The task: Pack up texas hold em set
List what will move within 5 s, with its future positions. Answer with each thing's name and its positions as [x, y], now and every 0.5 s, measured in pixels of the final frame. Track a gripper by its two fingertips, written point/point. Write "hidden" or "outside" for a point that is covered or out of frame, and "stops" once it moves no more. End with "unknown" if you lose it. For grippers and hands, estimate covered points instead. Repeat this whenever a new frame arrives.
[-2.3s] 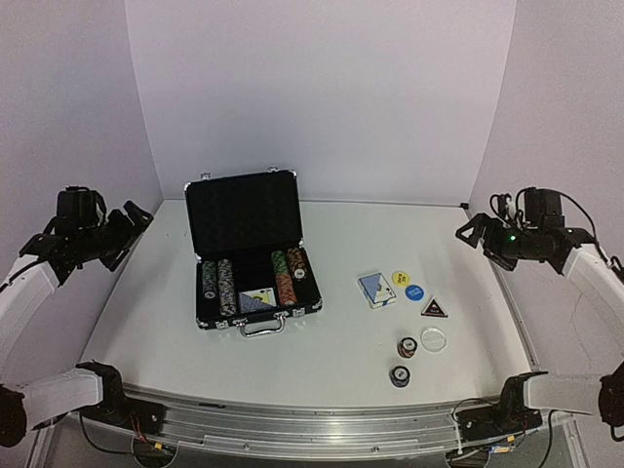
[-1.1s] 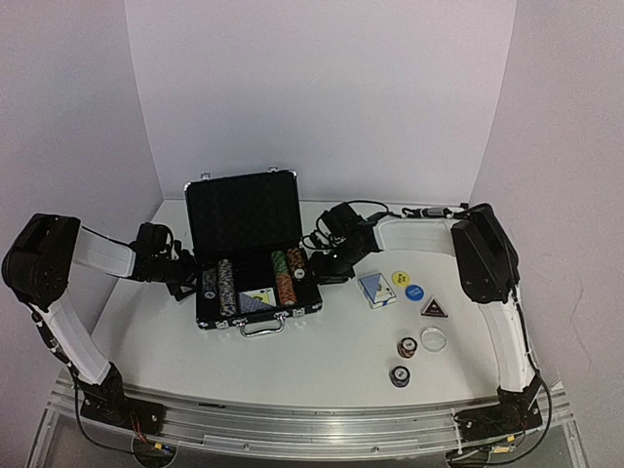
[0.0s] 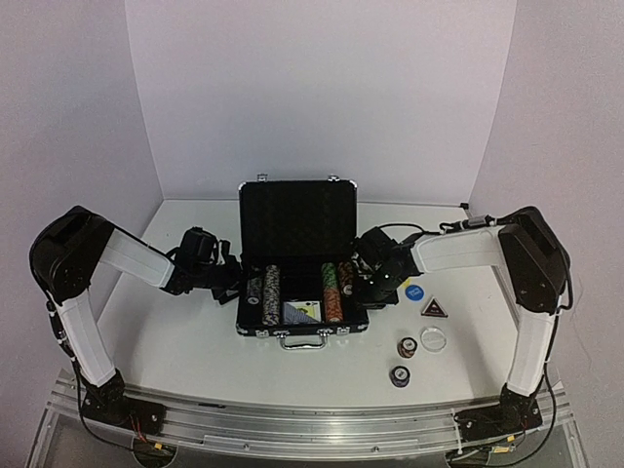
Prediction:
orange and black chip stack: [409, 345] [409, 345] [409, 345] [409, 345] [409, 345] [409, 345] [409, 345] [409, 345] [409, 345] [405, 339] [396, 336]
robot's left gripper: [244, 290]/[265, 271] [242, 290]/[268, 271] [206, 253]/[237, 233] [202, 265]/[235, 245] [211, 273]/[244, 255] [215, 271]/[248, 254] [216, 270]/[248, 253] [215, 272]/[248, 255] [214, 276]/[247, 259] [222, 274]/[253, 257] [278, 283]/[302, 264]
robot's right gripper: [358, 306]/[361, 306] [356, 305]/[368, 305] [383, 281]/[419, 282] [402, 322]/[434, 321] [396, 339]/[426, 336] [396, 348]/[421, 344] [396, 351]/[416, 347] [395, 352]/[414, 348] [397, 351]/[411, 348] [398, 346]/[412, 341] [389, 342]/[402, 338]

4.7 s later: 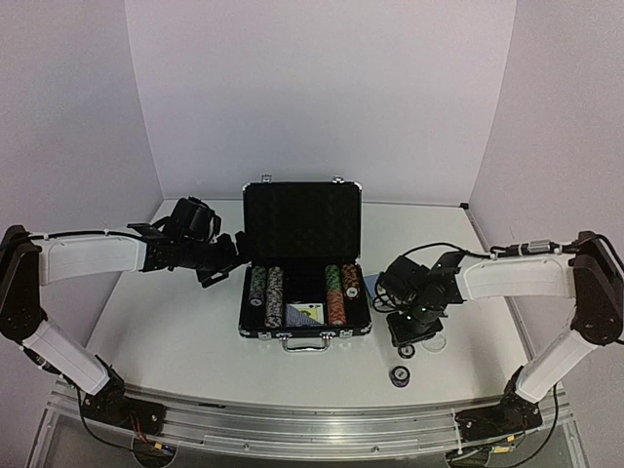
orange and black chip stack: [404, 336] [392, 336] [379, 335] [373, 335] [371, 338] [369, 339] [369, 340] [371, 340] [388, 335] [364, 293] [356, 280]
robot's left gripper: [228, 274]/[258, 255] [311, 302]/[333, 284] [348, 331]/[364, 312] [354, 338]/[369, 315] [361, 346]/[372, 325] [364, 349]/[373, 333] [370, 345]/[374, 336] [370, 346]/[373, 340] [373, 326]/[377, 323] [356, 282]/[359, 285] [352, 281]/[353, 287]
robot's right gripper: [395, 342]/[409, 338] [384, 342]/[397, 337] [369, 340]/[380, 333] [365, 340]/[375, 332] [363, 345]/[373, 335] [363, 348]/[373, 337] [364, 346]/[374, 335] [362, 347]/[377, 331] [366, 339]/[391, 310] [401, 285]/[440, 267] [439, 266]/[482, 267]

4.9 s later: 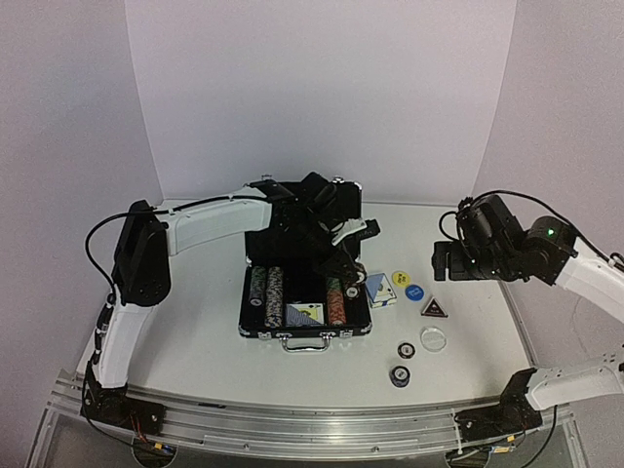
orange and black chip stack: [358, 276] [351, 298] [354, 302] stops
robot's left gripper: [354, 274]/[356, 279] [349, 295]/[350, 300] [352, 298]/[353, 303] [352, 300]/[353, 305] [352, 301]/[354, 307] [352, 301]/[354, 306] [352, 299]/[354, 308] [352, 297]/[355, 307] [352, 291]/[356, 305] [353, 266]/[363, 296] [309, 258]/[336, 282]
robot's right gripper: [433, 261]/[476, 260] [441, 274]/[482, 276] [439, 278]/[481, 280] [439, 279]/[481, 279] [439, 279]/[481, 279] [439, 279]/[481, 279] [439, 280]/[480, 279] [439, 280]/[480, 279] [439, 281]/[480, 279] [436, 283]/[478, 281] [393, 303]/[429, 293]

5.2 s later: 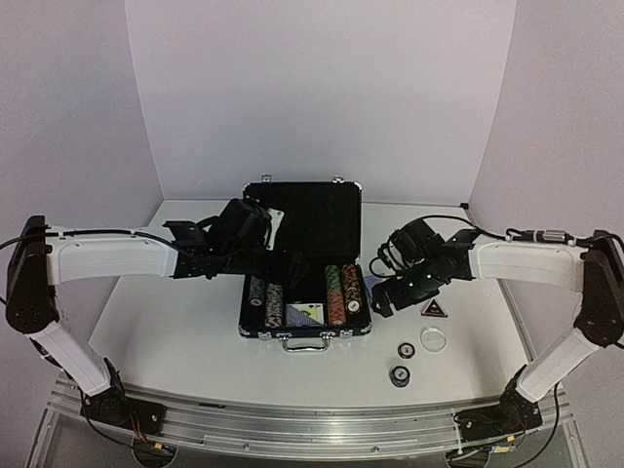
robot's left gripper: [269, 257]/[306, 269] [222, 285]/[259, 279] [226, 287]/[262, 281] [228, 290]/[264, 284] [233, 290]/[269, 284] [240, 282]/[276, 276] [243, 286]/[278, 282] [246, 287]/[281, 283] stops
robot's right gripper: [374, 307]/[408, 294] [355, 314]/[385, 297] [357, 311]/[386, 295] [355, 306]/[385, 291] [358, 308]/[389, 294] [388, 325]/[421, 319] [395, 350]/[424, 345] [395, 354]/[419, 349] [396, 353]/[416, 349] [398, 352]/[411, 349] [397, 345]/[410, 342]

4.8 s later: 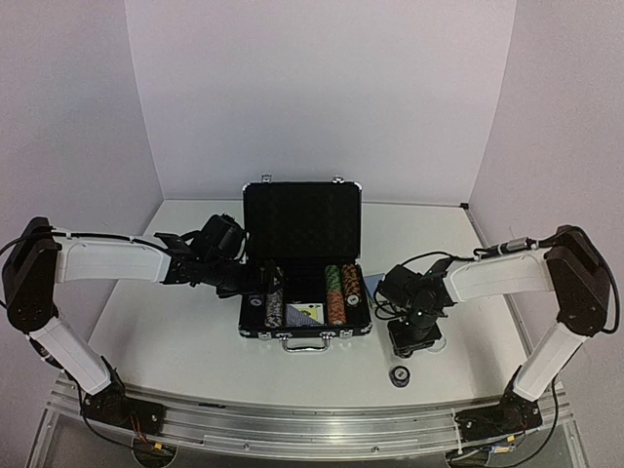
orange and black chip stack: [406, 350] [401, 341] [385, 334] [377, 332] [373, 331] [372, 331] [364, 318] [350, 279] [350, 299] [355, 300] [355, 301]
robot's left gripper: [247, 288]/[282, 284] [256, 284]/[290, 278] [336, 310]/[354, 293] [355, 325]/[368, 307] [359, 339]/[369, 324] [368, 333]/[369, 332] [379, 308]/[380, 308] [346, 275]/[346, 276] [347, 297]/[348, 298] [351, 302]/[352, 304] [352, 303]/[353, 304]
robot's right gripper: [398, 350]/[411, 347] [395, 340]/[408, 337] [374, 336]/[385, 329] [369, 335]/[379, 327] [366, 333]/[376, 325] [365, 336]/[375, 327] [361, 324]/[390, 303] [407, 280]/[448, 270] [428, 282]/[469, 280] stops

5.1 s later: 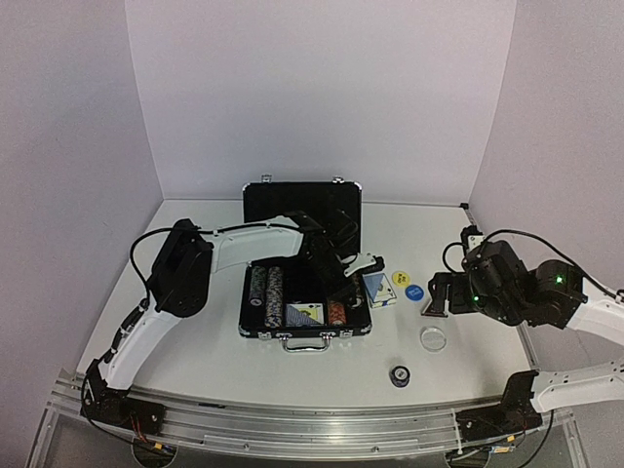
robot's left gripper: [352, 302]/[352, 303] [352, 301]/[354, 305] [352, 301]/[354, 305] [353, 283]/[356, 289] [345, 254]/[360, 282] [234, 246]/[273, 246] [216, 274]/[255, 267] [219, 275]/[258, 267] [220, 278]/[259, 271] stops
robot's right gripper: [430, 284]/[472, 283] [431, 286]/[472, 284] [430, 287]/[471, 285] [429, 288]/[470, 286] [425, 293]/[466, 289] [393, 349]/[429, 338] [383, 367]/[413, 361] [385, 379]/[408, 373] [391, 382]/[411, 377] stops

